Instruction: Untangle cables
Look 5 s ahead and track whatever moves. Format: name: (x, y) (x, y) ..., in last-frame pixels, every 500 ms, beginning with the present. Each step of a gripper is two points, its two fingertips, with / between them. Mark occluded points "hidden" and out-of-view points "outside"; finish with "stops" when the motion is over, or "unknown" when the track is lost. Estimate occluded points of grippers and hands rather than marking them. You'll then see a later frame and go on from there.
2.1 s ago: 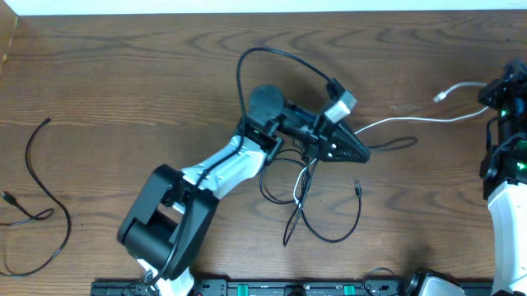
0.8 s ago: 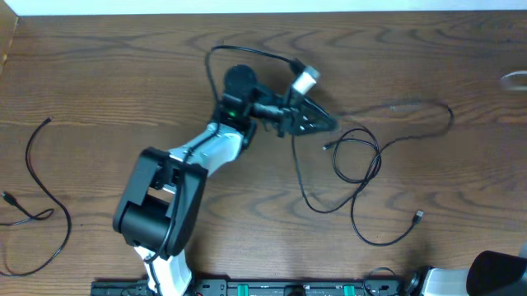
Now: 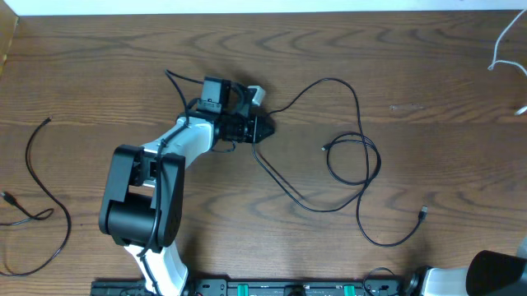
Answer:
long black cable: (342, 164) (355, 168) (355, 170) (355, 170) (355, 170) (355, 170) (354, 170) (344, 172) (309, 159) (194, 136) (112, 129)
white cable: (511, 63) (473, 76) (467, 82) (467, 82) (467, 83) (467, 83) (466, 84) stops
robot's left gripper: (273, 129)/(274, 129) (306, 145)/(307, 145) (289, 150)/(313, 170) (278, 137)/(307, 158) (315, 150)/(340, 174) (330, 134)/(356, 159) (337, 151)/(359, 176) (344, 165)/(345, 166) (280, 127)/(281, 128) (174, 105)/(175, 105) (42, 155)/(44, 154)
robot's right gripper: outside outside outside outside outside outside outside outside outside outside (525, 24)/(525, 24)

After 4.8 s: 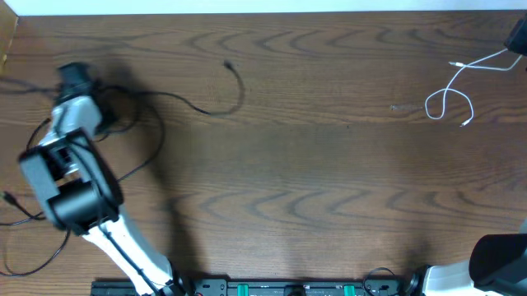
long black cable: (132, 123) (90, 136) (74, 146) (74, 146) (74, 146) (72, 146) (48, 143) stops
short black cable: (35, 207) (32, 214) (31, 215) (31, 215) (31, 215) (31, 215) (26, 236) stops
white cable: (464, 86) (464, 89) (464, 89) (463, 89) (463, 90) (462, 91) (462, 91) (462, 91) (493, 116) (511, 132) hidden
robot's left gripper: (92, 123)/(93, 123) (28, 167)/(42, 154) (31, 100)/(69, 82) (145, 73)/(180, 77) (156, 87)/(189, 89) (147, 99)/(180, 99) (66, 140)/(96, 122) (65, 115)/(95, 97) (124, 76)/(158, 69) (158, 83)/(192, 80) (162, 85)/(196, 83)
robot's right gripper: outside (524, 25)/(524, 25) (524, 26)/(524, 26) (521, 27)/(521, 27) (519, 28)/(519, 28) (517, 31)/(517, 31) (517, 32)/(517, 32) (516, 32)/(516, 32) outside outside outside

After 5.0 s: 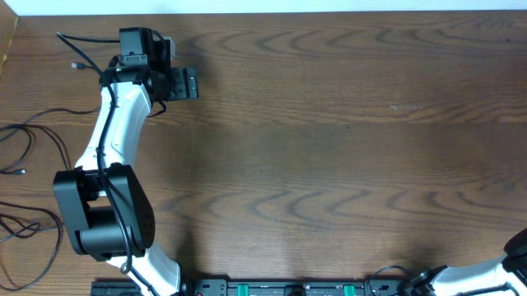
robot's left gripper: (162, 85)/(196, 83) (162, 88)/(196, 85) (163, 95)/(197, 92) (164, 97)/(198, 94) (164, 97)/(198, 94) (164, 97)/(198, 94) (164, 97)/(198, 94) (164, 97)/(198, 94) (164, 97)/(198, 94) (160, 69)/(195, 69) (148, 37)/(193, 46)
robot's right gripper: outside outside (494, 66)/outside (370, 69)/(409, 62) (342, 75)/(379, 62) stops

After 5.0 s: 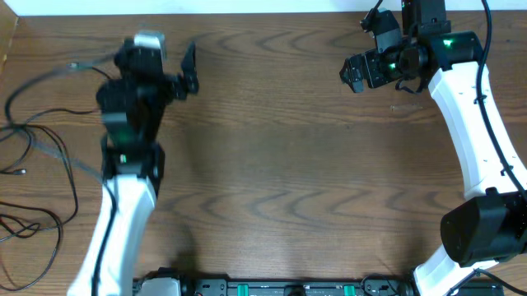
robot's left gripper: (148, 37)/(193, 46) (145, 106)/(194, 116) (158, 150)/(201, 158) (157, 163)/(198, 169) stops
robot's right gripper: (343, 75)/(380, 62) (343, 75)/(380, 62) (343, 75)/(380, 62) (343, 75)/(380, 62) (343, 75)/(380, 62) (343, 75)/(380, 62) (343, 75)/(380, 62) (343, 75)/(380, 62) (345, 83)/(382, 74) (356, 76)/(400, 60) (352, 124)/(394, 103)

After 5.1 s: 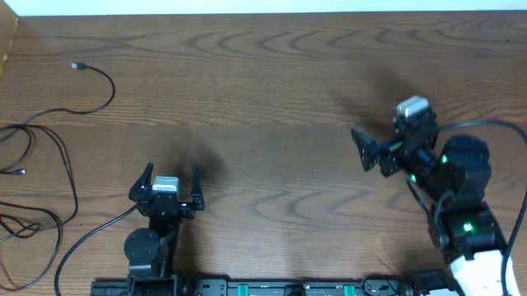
robot's right gripper: (352, 131)/(393, 111) (353, 158)/(392, 137) (352, 177)/(391, 156) (353, 184)/(392, 164) (353, 185)/(393, 163) (355, 184)/(395, 162) stops

